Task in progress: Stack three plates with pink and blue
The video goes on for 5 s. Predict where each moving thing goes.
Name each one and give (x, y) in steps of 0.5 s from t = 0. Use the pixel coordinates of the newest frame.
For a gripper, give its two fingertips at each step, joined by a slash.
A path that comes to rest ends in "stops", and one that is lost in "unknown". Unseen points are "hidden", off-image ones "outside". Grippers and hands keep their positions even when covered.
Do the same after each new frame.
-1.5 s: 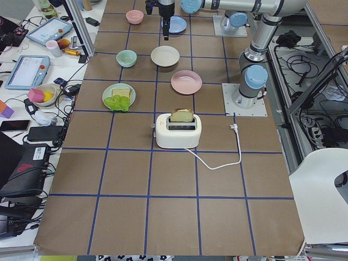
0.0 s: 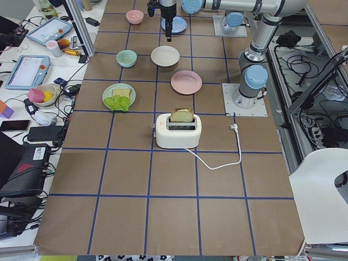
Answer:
pink plate: (186, 82) (186, 82) (186, 82) (186, 82) (186, 82) (186, 82) (177, 77) (169, 72) (165, 63) (162, 52) (164, 53)
blue plate: (174, 24) (174, 24) (174, 24) (174, 24) (174, 24) (174, 24) (173, 24) (171, 23) (168, 19) (164, 14) (164, 14)
left gripper: outside outside (170, 16)/(170, 14) (171, 17)/(171, 15) (172, 18)/(172, 16) (173, 19)/(173, 18) (172, 18)/(172, 16) (171, 16)/(171, 15) (168, 11)/(168, 10) (164, 6)/(164, 5) (164, 6)/(164, 5)
right gripper: (169, 42)/(169, 39) (173, 53)/(173, 50) (178, 64)/(178, 61) (182, 71)/(182, 68) (184, 74)/(184, 71) (185, 73)/(185, 71) (177, 67)/(177, 65) (170, 61)/(170, 59) (166, 51)/(166, 50) (163, 42)/(163, 40) (164, 40)/(164, 38)

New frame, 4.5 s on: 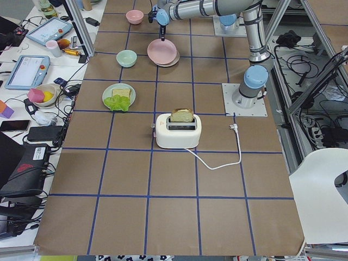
blue plate: (164, 14) (164, 14) (163, 19) (161, 30) (159, 42) (160, 46) (162, 50) (164, 53) stops
left gripper: (164, 5)/(164, 4) (164, 6)/(164, 5) (163, 10)/(163, 9) (161, 21)/(161, 20) (160, 32)/(160, 31) (160, 35)/(160, 34) (161, 37)/(161, 35) (162, 39)/(162, 37) (162, 38)/(162, 36) stops

